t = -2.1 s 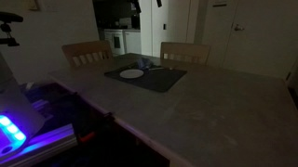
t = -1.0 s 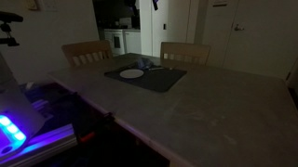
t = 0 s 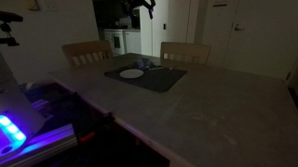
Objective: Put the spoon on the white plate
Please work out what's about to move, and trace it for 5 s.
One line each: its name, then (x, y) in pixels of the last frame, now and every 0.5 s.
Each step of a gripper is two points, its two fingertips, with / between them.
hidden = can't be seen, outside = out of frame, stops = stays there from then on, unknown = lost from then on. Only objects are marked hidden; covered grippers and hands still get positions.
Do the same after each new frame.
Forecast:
gripper: (152, 18)/(135, 23) (145, 23)/(129, 27) (138, 29)/(123, 30) (136, 35)/(121, 35) (135, 37)/(121, 37) (127, 43)/(113, 42) (122, 49)/(109, 48) (124, 56)/(111, 54) (126, 62)/(114, 60) (127, 63)/(115, 60) (127, 65)/(116, 63)

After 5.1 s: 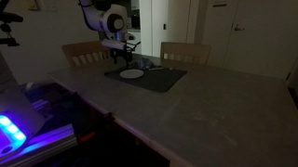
metal spoon: (126, 67) (126, 67) (126, 67) (126, 67) (126, 67) (126, 67) (126, 67) (125, 64) (124, 63) (123, 71) (122, 75)
gripper: (127, 66)/(116, 63) (128, 66)/(117, 63) (128, 67)/(118, 65) (127, 69)/(119, 67) (126, 70)/(121, 68) (126, 70)/(124, 69) (125, 69)/(124, 68) (124, 64)/(123, 64) (125, 64)/(123, 63) (123, 72)/(121, 71) (123, 76)/(121, 75)

